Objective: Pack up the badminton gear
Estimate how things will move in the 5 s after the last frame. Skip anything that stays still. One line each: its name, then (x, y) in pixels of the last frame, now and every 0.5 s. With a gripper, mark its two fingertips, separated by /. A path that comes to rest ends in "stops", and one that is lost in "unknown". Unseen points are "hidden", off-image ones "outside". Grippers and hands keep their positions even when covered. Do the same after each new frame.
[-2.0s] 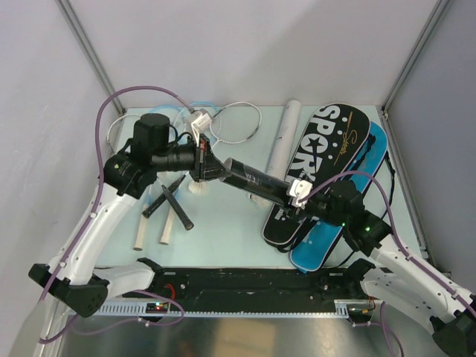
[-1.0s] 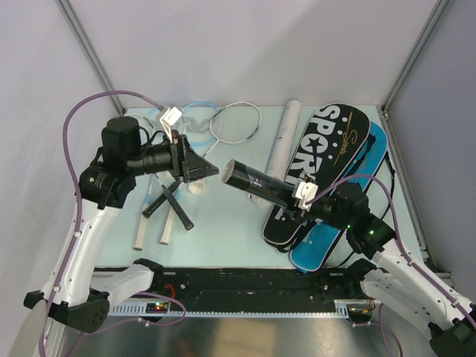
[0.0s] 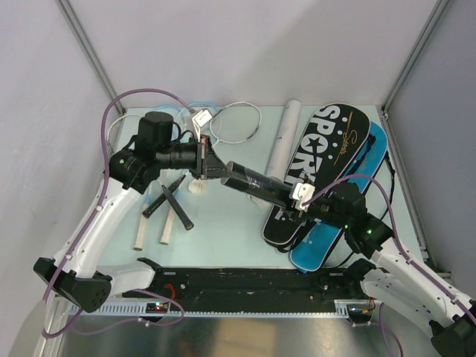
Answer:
black shuttlecock tube: (271, 190) (270, 191) (270, 191) (271, 193) (271, 194) (273, 191) (285, 175) (299, 170) (313, 164) (322, 161) (320, 162)
robot's left gripper: (232, 173)/(232, 173) (215, 166)/(215, 166) (218, 173)/(225, 177) (234, 184)/(234, 184) (229, 183)/(229, 183) (218, 171)/(218, 171) (213, 166)/(213, 166) (228, 194)/(229, 194) (230, 200)/(238, 201) (218, 180)/(231, 180) (196, 183)/(209, 178)
robot's right gripper: (283, 207)/(291, 188) (283, 208)/(291, 188) (283, 209)/(290, 189) (283, 211)/(290, 192) (280, 210)/(287, 190) (282, 212)/(289, 192) (293, 191)/(307, 174) (309, 174)/(329, 163) (313, 175)/(334, 164) (313, 178)/(333, 167) (310, 179)/(330, 168)

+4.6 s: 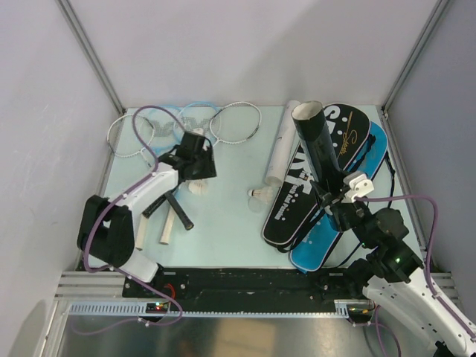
black shuttlecock tube: (322, 162) (319, 161) (319, 161) (316, 162) (311, 162) (302, 169) (294, 178) (290, 182) (292, 182) (292, 182) (288, 184)
white feather shuttlecock: (197, 184) (197, 184) (197, 184) hidden hidden hidden (206, 153) (212, 167) (218, 174) (225, 179) (234, 184)
robot's left gripper: (203, 175)/(216, 173) (199, 182)/(211, 177) (201, 183)/(213, 178) (198, 189)/(208, 183) (203, 182)/(203, 182) (207, 161)/(207, 161) (202, 156)/(202, 156) (210, 178)/(210, 178) (215, 182)/(215, 182) (222, 185)/(222, 185) (235, 188)/(235, 188)
robot's right gripper: (312, 179)/(333, 167) (310, 179)/(330, 168) (309, 180)/(329, 168) (306, 180)/(326, 168) (303, 181)/(321, 169) (286, 193)/(299, 176) (291, 187)/(303, 170) (291, 186)/(301, 170) (293, 184)/(304, 168) (292, 184)/(302, 167) (286, 187)/(294, 170)

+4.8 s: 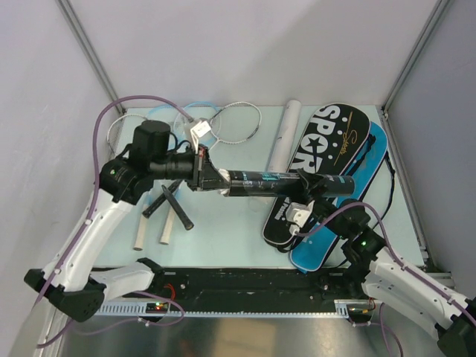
black shuttlecock tube: (289, 184) (285, 184) (286, 182) (283, 186) (283, 189) (281, 191) (280, 193) (280, 193) (291, 178) (296, 173) (295, 173)
white feather shuttlecock: (232, 183) (237, 185) (235, 176) (235, 179) (235, 184) (232, 186) (230, 188) (229, 189) (244, 164) (252, 153) (251, 156)
white feather shuttlecock: hidden hidden (164, 168) (164, 168) (164, 168) (165, 168) (165, 166) (166, 158) (187, 135) (203, 146) (217, 157)
robot's left gripper: (230, 185)/(230, 185) (230, 186)/(237, 190) (204, 158)/(221, 165) (155, 148)/(173, 139) (154, 164)/(167, 155) (155, 165)/(164, 155) (159, 162)/(163, 156) (163, 154)/(163, 154) (175, 128)/(175, 128) (197, 135)/(197, 135) (212, 153)/(212, 153)
robot's right gripper: (288, 187)/(296, 170) (284, 186)/(293, 169) (285, 187)/(295, 170) (282, 190)/(294, 172) (280, 193)/(292, 175) (279, 197)/(289, 178) (278, 197)/(289, 179) (278, 198)/(288, 180) (288, 187)/(299, 170) (299, 180)/(312, 164) (301, 181)/(313, 165)

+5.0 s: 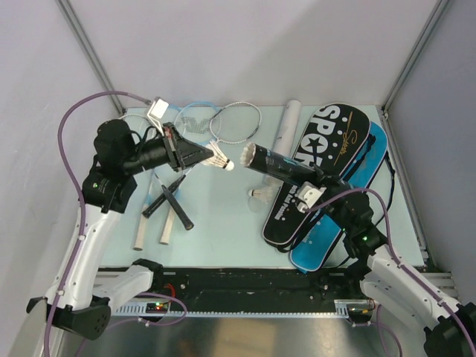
black shuttlecock tube: (295, 173) (283, 179) (283, 177) (282, 179) (282, 179) (289, 174) (315, 162) (338, 156) (351, 157) (363, 158) (364, 157)
white feather shuttlecock: (251, 156) (243, 168) hidden hidden hidden hidden hidden hidden hidden hidden hidden
white feather shuttlecock: (218, 158) (234, 161) (242, 163) hidden (242, 167) (251, 156) (291, 132) (327, 120) (347, 120) (366, 120) (368, 119)
white feather shuttlecock: (261, 196) (261, 196) (261, 196) (261, 196) (261, 196) (261, 196) (261, 196) hidden hidden hidden (248, 199)
robot's left gripper: (213, 152)/(213, 152) (233, 156)/(233, 156) (241, 165)/(241, 165) (248, 166)/(248, 166) (237, 166)/(245, 167) (213, 148)/(228, 153) (217, 156)/(237, 159) (245, 167)/(264, 174) (259, 185)/(274, 192) (258, 187)/(268, 192) (245, 194)/(245, 194)
robot's right gripper: (300, 181)/(312, 165) (290, 186)/(301, 170) (288, 187)/(299, 171) (284, 188)/(295, 171) (286, 186)/(297, 169) (290, 183)/(303, 167) (311, 173)/(330, 162) (338, 167)/(362, 163) (348, 169)/(374, 166) stops

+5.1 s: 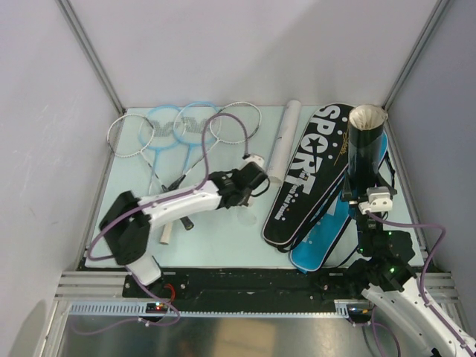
black shuttlecock tube: (364, 157) (343, 161) (301, 181) (281, 198) (279, 191) (281, 188) (281, 187) (279, 187) stops
white feather shuttlecock: (367, 119) (336, 120) (273, 154) (245, 186) hidden hidden hidden hidden hidden hidden hidden
white feather shuttlecock: (248, 199) (237, 190) (212, 147) (221, 156) (235, 170) (238, 172) (238, 172) (236, 174) (235, 176) stops
robot's left gripper: (238, 195)/(238, 195) (228, 188)/(228, 188) (201, 144)/(201, 144) (213, 155)/(213, 155) (226, 169)/(226, 169) (229, 170)/(229, 170) (231, 170)/(231, 170) (228, 172)/(228, 172) (224, 170)/(231, 174) (210, 166)/(218, 173) (230, 177)/(237, 185)
robot's right gripper: (347, 169)/(372, 167) (328, 173)/(351, 166) (293, 196)/(308, 181) (278, 206)/(289, 188) (276, 198)/(289, 181) (276, 194)/(290, 177) (277, 193)/(290, 177) (275, 193)/(287, 176) (275, 196)/(286, 179) stops

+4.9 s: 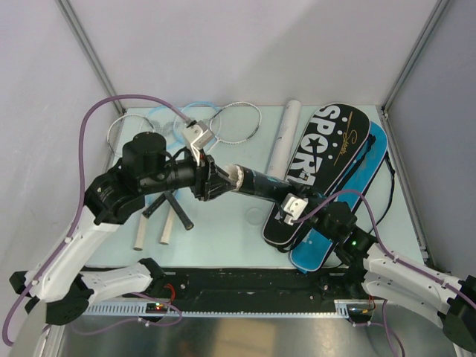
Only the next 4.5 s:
black shuttlecock tube: (277, 189) (277, 189) (277, 192) (277, 194) (277, 194) (279, 192) (288, 182) (327, 168) stops
white feather shuttlecock: (236, 178) (236, 177) (240, 181) hidden hidden hidden (259, 162) (313, 135) stops
robot's left gripper: (230, 176)/(236, 185) (237, 181)/(238, 183) (245, 186)/(245, 186) (249, 191)/(249, 191) (250, 191)/(250, 191) (237, 178)/(247, 190) (207, 159)/(223, 175) (227, 189)/(242, 193) (245, 207)/(254, 209) (244, 213)/(249, 214)
robot's right gripper: (276, 198)/(287, 180) (276, 198)/(287, 180) (275, 199)/(286, 182) (274, 201)/(284, 183) (274, 201)/(284, 183) (274, 202)/(284, 184) (285, 192)/(299, 177) (315, 177)/(336, 168) (320, 178)/(341, 170) (320, 178)/(341, 170)

